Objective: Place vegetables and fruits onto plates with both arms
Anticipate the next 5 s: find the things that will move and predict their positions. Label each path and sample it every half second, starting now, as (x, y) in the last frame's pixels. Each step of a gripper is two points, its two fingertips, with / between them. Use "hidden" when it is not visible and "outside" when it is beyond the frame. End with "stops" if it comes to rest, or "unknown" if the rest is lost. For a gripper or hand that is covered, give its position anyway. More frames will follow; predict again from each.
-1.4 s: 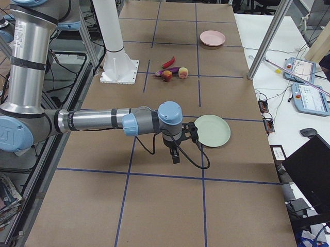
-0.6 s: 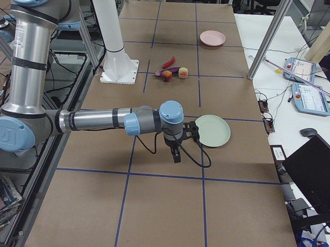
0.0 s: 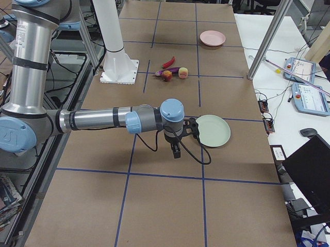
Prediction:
red-yellow pomegranate: (167, 76) (167, 76) (167, 76) (167, 76) (167, 76) (167, 76) (167, 76) (167, 76) (181, 87) (196, 99) (208, 116)
robot's left gripper: outside/(185, 1) outside/(185, 1) outside/(185, 1) outside/(185, 1) outside/(185, 2) outside/(185, 2) outside/(185, 2) outside/(185, 3) (188, 11)/(186, 14) (182, 33)/(184, 36) (169, 53)/(175, 57)
robot's right gripper: (172, 138)/(176, 155) (171, 133)/(175, 149) (175, 115)/(178, 130) (180, 80)/(180, 93) (176, 62)/(174, 73) (173, 66)/(170, 74) (170, 71)/(166, 78) (169, 74)/(166, 80) (174, 74)/(171, 81) (197, 95)/(197, 102) (217, 118)/(219, 127)

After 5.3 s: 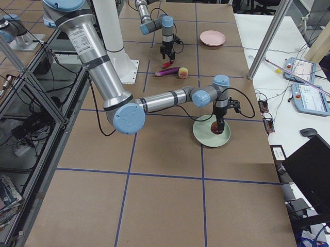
yellow-pink peach: (183, 73) (183, 73) (183, 73) (183, 73) (183, 73) (183, 73) (185, 75) (190, 81) (195, 88) (204, 105) (213, 122)
red chili pepper: (169, 63) (169, 63) (178, 56) (192, 46) (206, 35) (210, 35) (213, 35) stops
robot's left gripper: (164, 60)/(171, 64) (163, 63)/(168, 67) (169, 62)/(171, 63) (186, 49)/(188, 50) (200, 39)/(201, 40) (206, 37)/(207, 39) (210, 37)/(211, 39) (208, 40)/(209, 44) (186, 55)/(189, 59) (173, 63)/(176, 68) (170, 65)/(172, 71)
robot's right gripper: (218, 124)/(220, 133) (215, 118)/(217, 128) (206, 95)/(208, 106) (194, 68)/(192, 78) (185, 64)/(182, 72) (182, 67)/(180, 75) (185, 69)/(183, 76) (185, 72)/(183, 77) (193, 82)/(193, 89) (210, 108)/(211, 115) (215, 121)/(216, 128)

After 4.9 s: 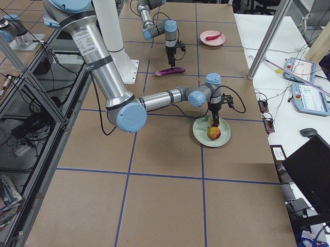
purple eggplant: (170, 72) (172, 69) (174, 67) (191, 51) (212, 33) (214, 37) stops
robot's left gripper: (170, 65)/(172, 71) (167, 68)/(169, 73) (168, 69)/(169, 72) (193, 46)/(194, 48) (209, 33)/(210, 35) (213, 35)/(214, 39) (205, 32)/(207, 36) (194, 17)/(193, 21) (188, 5)/(186, 9) outside/(182, 4) outside/(181, 3)
robot's right gripper: (215, 120)/(216, 127) (216, 120)/(218, 130) (214, 115)/(216, 127) (198, 115)/(198, 129) (190, 117)/(189, 132) (189, 118)/(188, 132) (188, 117)/(187, 132) (181, 125)/(180, 140) (169, 142)/(169, 158) (169, 145)/(169, 162) (171, 144)/(171, 161)

